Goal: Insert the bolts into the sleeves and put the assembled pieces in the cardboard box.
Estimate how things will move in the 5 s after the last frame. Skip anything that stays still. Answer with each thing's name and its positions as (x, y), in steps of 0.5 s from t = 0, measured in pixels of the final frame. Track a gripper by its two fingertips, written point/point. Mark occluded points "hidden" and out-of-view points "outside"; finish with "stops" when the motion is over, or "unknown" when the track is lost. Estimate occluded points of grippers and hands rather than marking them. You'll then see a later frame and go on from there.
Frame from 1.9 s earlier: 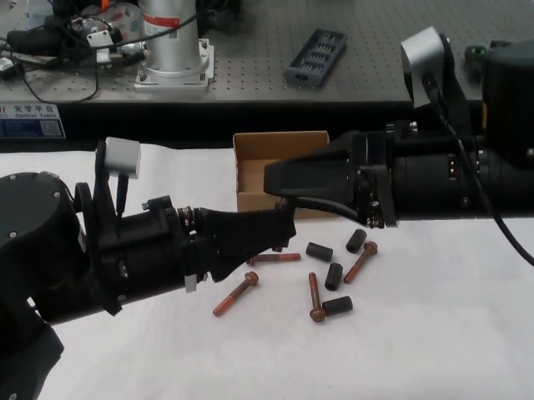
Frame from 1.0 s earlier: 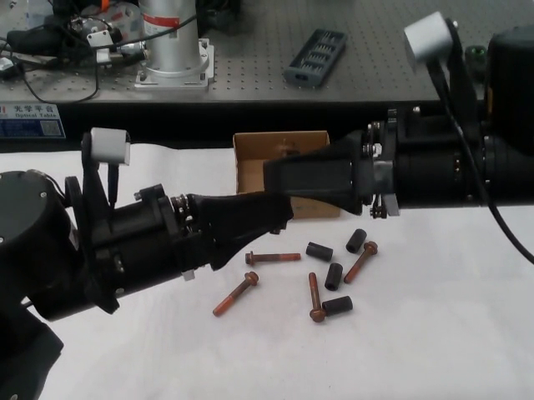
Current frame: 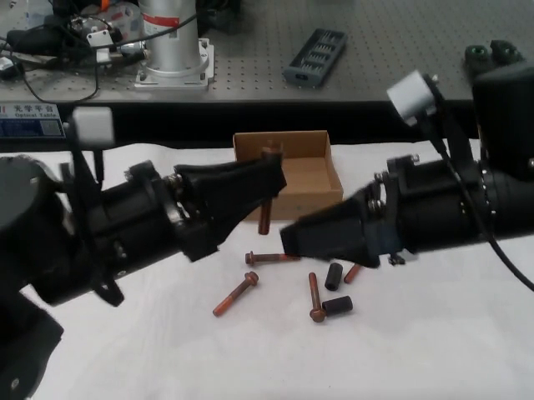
rusty bolt: (269, 188) (279, 133) (287, 140) (295, 162) (303, 183) (305, 188) stops
black sleeve: (270, 172) (283, 122) (292, 132) (300, 155) (308, 179) (310, 184) stops
robot's left gripper: (272, 177)/(279, 182) (287, 110)/(296, 113) (291, 143)/(299, 143) (282, 142)/(300, 142) (301, 115)/(302, 115) (260, 164)/(260, 164) (183, 282)/(184, 282) (161, 297)/(161, 297) (161, 296)/(162, 296) (161, 296)/(162, 296) (164, 286)/(164, 286)
robot's right gripper: (290, 236)/(304, 230) (415, 191)/(416, 191) (448, 170)/(449, 171) (448, 170)/(449, 171) (447, 176)/(448, 177) (448, 186)/(449, 186) (471, 268)/(472, 268) (470, 271)/(472, 272) (383, 246)/(385, 247) (364, 227)/(382, 236) (359, 250)/(376, 261)

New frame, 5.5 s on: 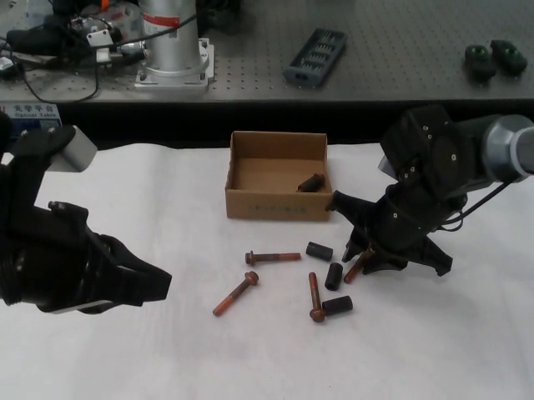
rusty bolt: (360, 262) (360, 262) (362, 263) (366, 268) (400, 258) (463, 221) (512, 187) (519, 264) (519, 294) stops
robot's left gripper: (167, 275)/(167, 275) (168, 268)/(169, 268) (170, 260)/(171, 261) (170, 260)/(171, 261) (170, 259)/(171, 259) (199, 231)/(216, 255) (276, 203)/(282, 231) (307, 212)/(304, 239) (329, 228)/(325, 255) stops
robot's right gripper: (350, 259)/(367, 269) (359, 256)/(376, 266) (362, 259)/(375, 266) (366, 264)/(370, 266) (396, 244)/(401, 245) (458, 215)/(463, 215) (515, 168)/(521, 168) (509, 274)/(515, 274) (509, 286)/(514, 286) stops

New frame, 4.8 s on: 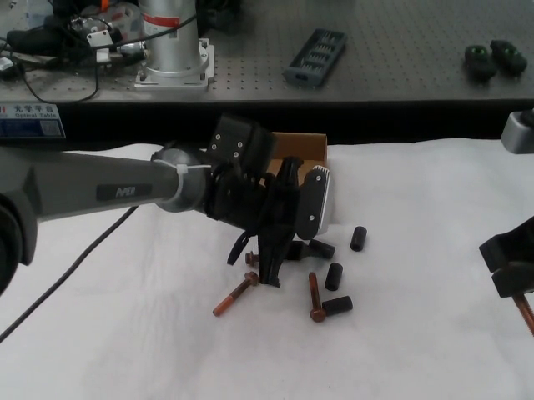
rusty bolt: (519, 297) (519, 297) (519, 296) (519, 288) (480, 243) (400, 172) (312, 143) (293, 129) (292, 124) (290, 123) (287, 122)
black sleeve: (322, 249) (321, 251) (321, 254) (310, 237) hidden (274, 231) (286, 217) (282, 200) (276, 193) (274, 187) (274, 180)
robot's left gripper: (334, 221)/(329, 247) (332, 238)/(329, 257) (331, 248)/(329, 260) (326, 240)/(326, 252) (275, 183)/(283, 193) (257, 221)/(268, 231) (276, 215)/(286, 224) (269, 197)/(280, 206) (261, 190)/(273, 198) (262, 185)/(274, 192) (263, 178)/(275, 185)
robot's right gripper: (509, 286)/(514, 285) (509, 286)/(514, 285) (508, 285)/(514, 284) (509, 278)/(515, 277) (462, 215)/(466, 216) (382, 142)/(386, 144) (290, 120)/(293, 124) (290, 110)/(294, 113) (289, 104)/(292, 108) (286, 104)/(289, 108) (284, 103)/(286, 107)

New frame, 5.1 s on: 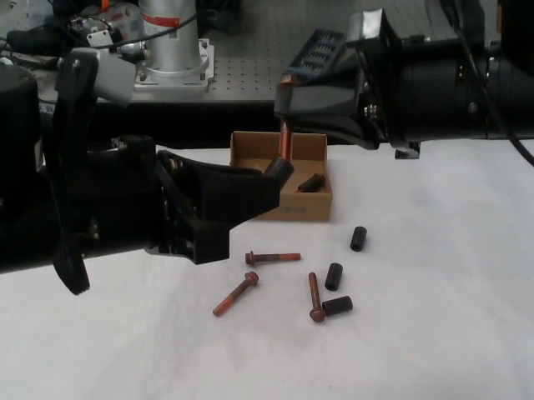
rusty bolt: (286, 122) (284, 103) (281, 89) (287, 80) (290, 74) (287, 72) (282, 69) (278, 67) (275, 67) (280, 89) (278, 95)
black sleeve: (275, 178) (275, 165) (274, 163) (274, 151) (274, 143) (274, 139) (271, 132) (269, 126) (269, 124) (275, 129) (275, 115)
robot's left gripper: (262, 177)/(274, 184) (263, 168)/(275, 175) (263, 165)/(274, 172) (255, 156)/(268, 162) (262, 143)/(274, 148) (265, 145)/(277, 150) (262, 136)/(274, 140) (255, 123)/(268, 127) (255, 125)/(268, 129) (260, 127)/(272, 131) (257, 115)/(270, 120)
robot's right gripper: (283, 103)/(286, 108) (279, 75)/(281, 80) (275, 65)/(277, 70) (284, 56)/(287, 60) (286, 50)/(289, 54) (280, 53)/(283, 56) (271, 53)/(274, 57) (276, 43)/(280, 46) (269, 50)/(273, 52) (272, 74)/(276, 76) (269, 83)/(274, 86)

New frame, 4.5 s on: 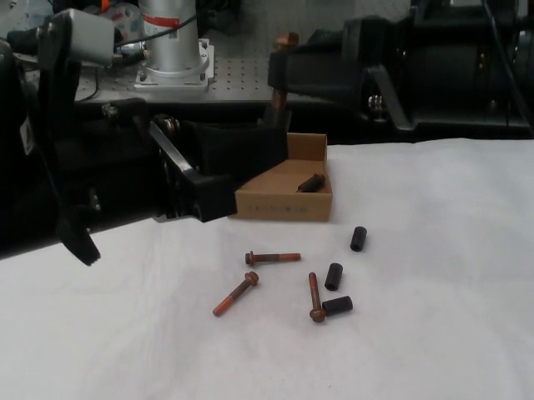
rusty bolt: (280, 89) (278, 95) (267, 111) (254, 125) (246, 152) (268, 155) (279, 171) (288, 183) stops
black sleeve: (275, 129) (275, 115) (271, 104) (262, 103) (253, 135) (274, 145) (283, 166) (290, 179) stops
robot's left gripper: (260, 127)/(272, 131) (257, 115)/(270, 120) (254, 106)/(267, 111) (249, 100)/(262, 106) (245, 128)/(256, 131) (279, 127)/(289, 130) (280, 155)/(293, 157) (281, 149)/(296, 152) (270, 167)/(271, 167) (192, 271)/(193, 271) (151, 270)/(152, 271)
robot's right gripper: (272, 74)/(276, 76) (269, 83)/(274, 86) (264, 116)/(289, 127) (344, 197)/(369, 200) (460, 216)/(463, 216) (470, 213)/(472, 213) (470, 213)/(472, 213) (470, 213)/(472, 213) (478, 236)/(480, 236) (479, 240)/(481, 240) (460, 237)/(469, 239)

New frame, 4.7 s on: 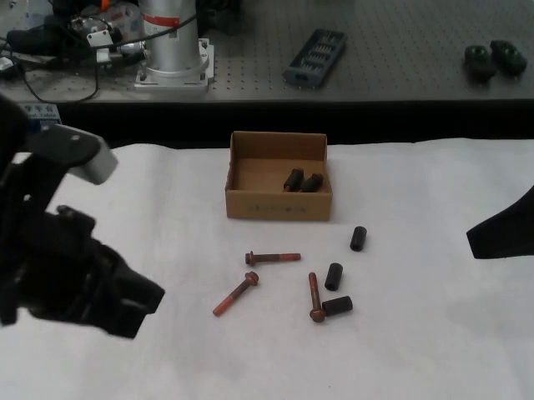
black sleeve: (359, 238) (359, 238) (359, 238) (359, 238) (359, 238) (357, 238) (358, 237) (371, 227) (399, 204) (455, 193) (532, 197)
robot's left gripper: (156, 280)/(156, 280) (156, 253)/(156, 253) (158, 243)/(159, 244) (158, 243)/(159, 244) (162, 223)/(163, 224) (163, 222)/(163, 222) (163, 222)/(163, 222) (164, 236)/(164, 236) (163, 257)/(163, 257) (165, 265)/(187, 283) (202, 275)/(218, 286)
robot's right gripper: (479, 240)/(481, 240) (418, 230)/(445, 238) (358, 224)/(378, 234) (343, 227)/(363, 236) (343, 234)/(363, 242) (344, 243)/(363, 251) (351, 244)/(362, 249) (356, 243)/(366, 246) (373, 233)/(381, 234) (452, 191)/(462, 191) outside

